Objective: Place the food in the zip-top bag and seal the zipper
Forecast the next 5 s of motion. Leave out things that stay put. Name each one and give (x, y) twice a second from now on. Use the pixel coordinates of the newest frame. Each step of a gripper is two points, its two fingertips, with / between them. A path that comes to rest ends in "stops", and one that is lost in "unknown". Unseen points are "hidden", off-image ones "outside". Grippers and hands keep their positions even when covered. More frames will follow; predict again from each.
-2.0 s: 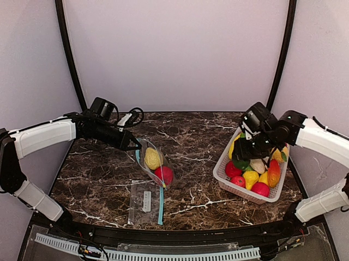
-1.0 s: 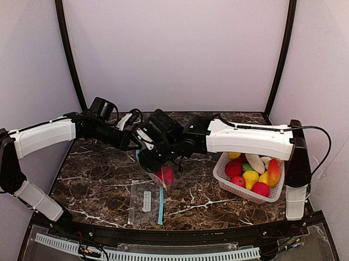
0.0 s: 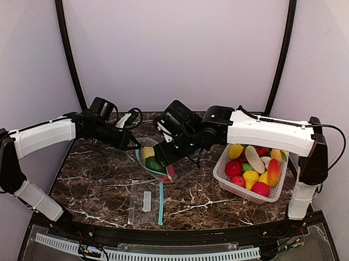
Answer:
clear zip bag with blue zipper: (155, 160) (156, 160) (156, 160) (157, 160) (154, 156) (151, 153) (145, 162) (142, 167) (142, 165) (140, 165) (142, 167)
dark green avocado: (155, 165) (156, 166) (156, 167) (156, 167) (153, 163) (150, 158) (148, 162) (148, 164) (148, 163) (147, 162) (145, 163)
red round fruit: (166, 172) (168, 170) (171, 167) (173, 165) (169, 164) (164, 164) (151, 176) (144, 183) (144, 181) (142, 181) (149, 182)
pale yellow wrinkled food: (151, 156) (151, 156) (151, 156) (152, 156) (149, 151) (146, 147) (139, 158) (136, 163) (136, 159) (134, 159) (135, 162)
yellow-green fruit: hidden hidden hidden hidden hidden hidden (126, 181) (129, 177) (130, 175) (128, 175) (135, 179)
robot's left gripper: (140, 147)/(140, 147) (140, 147)/(140, 147) (136, 146)/(143, 147) (122, 157)/(133, 152) (130, 166)/(137, 159) (138, 161)/(138, 161) (139, 154)/(139, 153) (137, 156)/(137, 155) (135, 155)/(135, 155) (134, 156)/(134, 156) (123, 160)/(129, 155)
robot's right gripper: (157, 159)/(173, 151) (164, 165)/(173, 161) (161, 156)/(161, 156) (162, 151)/(162, 151) (155, 142)/(155, 142) (155, 144)/(156, 144) (159, 150)/(169, 148) (163, 170)/(173, 166) (156, 177)/(163, 175) (154, 175)/(156, 174) (156, 172)/(157, 171)

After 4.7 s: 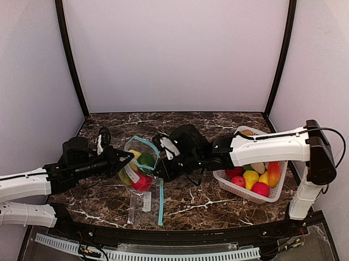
clear zip bag with blue zipper: (139, 165) (146, 169) (151, 175) (154, 177) (157, 176) (157, 176) (155, 176) (155, 176) (154, 177) stops
clear zip bag with blue zipper: (146, 202) (147, 203) (148, 204) (150, 207) (151, 208) stops
dark green avocado: (146, 162) (145, 165) (149, 171) (151, 173) (153, 174) (151, 175) (149, 174) stops
red round fruit: (141, 181) (155, 183) (159, 188) (163, 189) (166, 187) (166, 185) stops
yellow-green fruit: (127, 175) (143, 183) (145, 187) (149, 189) (152, 190) stops
robot's left gripper: (133, 156)/(133, 155) (116, 145)/(126, 145) (144, 150)/(146, 165) (154, 162)/(152, 172) (153, 171)/(153, 173) (152, 169)/(152, 170) (152, 168)/(152, 168) (152, 168)/(152, 168) (154, 146)/(154, 161) (164, 156)/(163, 164) (164, 162)/(163, 165)
robot's right gripper: (154, 173)/(155, 173) (155, 171)/(156, 170) (160, 176)/(160, 175) (163, 176)/(164, 175) (163, 172)/(164, 172) (167, 175)/(175, 164) (168, 169)/(174, 163) (167, 164)/(167, 164) stops

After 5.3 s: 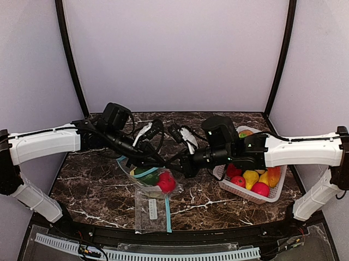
clear zip bag with blue zipper: (151, 177) (153, 178) (156, 177) (156, 175) (156, 173) (151, 180) (153, 185) (154, 186) (158, 184) (163, 182) (170, 181)
clear zip bag with blue zipper: (153, 209) (156, 214) (159, 216) stops
dark green avocado: (147, 175) (151, 175) (155, 173) (157, 171) (157, 168) (153, 176) (154, 181) (154, 182) (158, 178) (163, 174) (170, 172)
red round fruit: (166, 182) (170, 181) (174, 178) (176, 175) (177, 173) (171, 181) (175, 186) (176, 188) (179, 187) (183, 187) (189, 187)
pale yellow wrinkled food: (137, 174) (140, 177) (142, 179) (142, 178) (141, 174) (134, 180) (137, 185) (138, 185) (142, 182) (145, 178) (151, 178)
yellow-green fruit: (154, 189) (157, 190) (161, 191) (162, 189) (160, 186) (155, 192) (157, 197) (158, 198) (160, 197) (163, 196) (169, 195)
robot's left gripper: (163, 164)/(163, 165) (164, 163)/(164, 164) (162, 160)/(162, 162) (160, 157)/(160, 159) (158, 155)/(158, 157) (155, 165)/(155, 166) (155, 168)/(155, 169) (154, 169)/(154, 170) (156, 166)/(156, 167) (157, 162)/(157, 163) (156, 162)/(156, 163)
robot's right gripper: (166, 165)/(166, 164) (171, 163)/(171, 162) (177, 158)/(177, 158) (180, 154)/(181, 153) (183, 150)/(183, 150) (174, 157)/(181, 151) (157, 170)/(164, 161) (157, 169)/(157, 169) (162, 165)/(162, 165) (170, 160)/(171, 159) (179, 158)/(179, 157)

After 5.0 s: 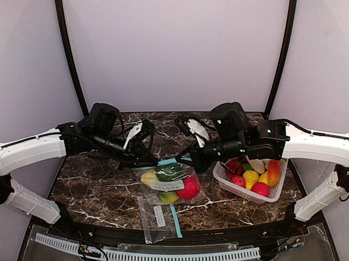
clear zip bag with blue zipper: (169, 181) (177, 181) (183, 179) (184, 178) (188, 172) (172, 160) (174, 147) (189, 146) (182, 163) (174, 174) (174, 174)
dark green avocado: (170, 172) (179, 171) (186, 168) (187, 166) (188, 162) (174, 150) (175, 139) (190, 144) (183, 167) (174, 182) (174, 182)
red round fruit: (189, 187) (197, 188) (203, 186) (204, 185) (205, 180) (186, 169) (186, 156) (201, 155) (197, 166) (191, 172) (191, 172)
pale yellow wrinkled food: (150, 178) (159, 179) (165, 177) (167, 174) (171, 166) (158, 153) (162, 141) (179, 140) (174, 156) (166, 167) (166, 167)
yellow-green fruit: (168, 195) (177, 197) (182, 196) (182, 193) (185, 185) (168, 172) (170, 157) (186, 154) (183, 159) (180, 162) (180, 162)
robot's left gripper: (156, 162)/(156, 163) (154, 163)/(154, 164) (153, 161)/(153, 163) (149, 158)/(149, 159) (147, 154)/(147, 155) (135, 134)/(138, 147) (121, 133)/(131, 139) (113, 156)/(123, 154) (119, 166)/(128, 162) (128, 178)/(139, 175) (135, 206)/(148, 207)
robot's right gripper: (178, 158)/(178, 158) (188, 155)/(189, 155) (196, 152)/(196, 152) (198, 151)/(198, 151) (196, 150)/(196, 149) (174, 140)/(174, 140) (182, 127)/(184, 127) (189, 122)/(205, 125) (180, 157)/(197, 156) (169, 192)/(186, 188) (166, 224)/(185, 218)

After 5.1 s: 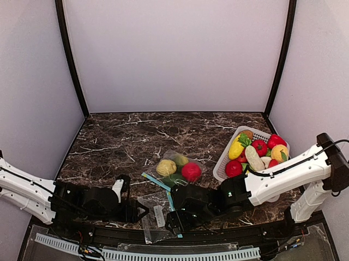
clear zip bag with blue zipper: (159, 216) (159, 216) (160, 216) (161, 216) (161, 216) (146, 200) (137, 168) (151, 150) (154, 147) (157, 144) (159, 141)
robot's left gripper: (135, 209)/(148, 210) (134, 218)/(144, 217) (141, 218)/(149, 216) (144, 217)/(150, 216) (147, 217)/(147, 217) (142, 199)/(142, 199) (133, 169)/(133, 170) (147, 150)/(147, 150) (149, 137)/(149, 137) (145, 139)/(145, 139) (143, 139)/(143, 140)
robot's right gripper: (166, 227)/(186, 220) (167, 231)/(187, 226) (167, 226)/(188, 221) (168, 223)/(189, 219) (171, 219)/(192, 215) (180, 190)/(202, 186) (182, 159)/(199, 157) (186, 141)/(195, 140) (187, 135)/(190, 134) (189, 128)/(187, 125) (190, 123)/(187, 120)

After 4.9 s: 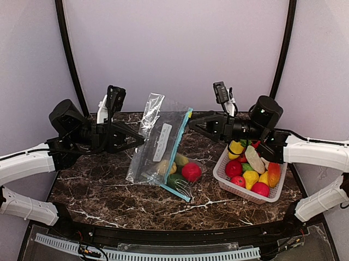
clear zip bag with blue zipper: (159, 141) (158, 142) (158, 142) (154, 143) (152, 144) (154, 144) (158, 143) (167, 153) (171, 166) (169, 172) (167, 179)
robot's left gripper: (143, 139)/(143, 139) (142, 140)/(142, 140) (142, 144)/(142, 144) (140, 143)/(140, 143) (140, 144)/(139, 144) (139, 142)/(139, 142) (147, 145)/(138, 149) (133, 121)/(137, 134) (166, 132)/(166, 147) (171, 149)/(170, 154) (173, 155)/(173, 155)
robot's right gripper: (190, 124)/(187, 121) (189, 117)/(187, 114) (188, 116)/(188, 116) (187, 120)/(184, 117) (182, 125)/(178, 121) (183, 121)/(180, 118) (186, 121)/(186, 120) (189, 131)/(189, 131) (177, 156)/(177, 155) (174, 157)/(174, 157) (175, 160)/(175, 159)

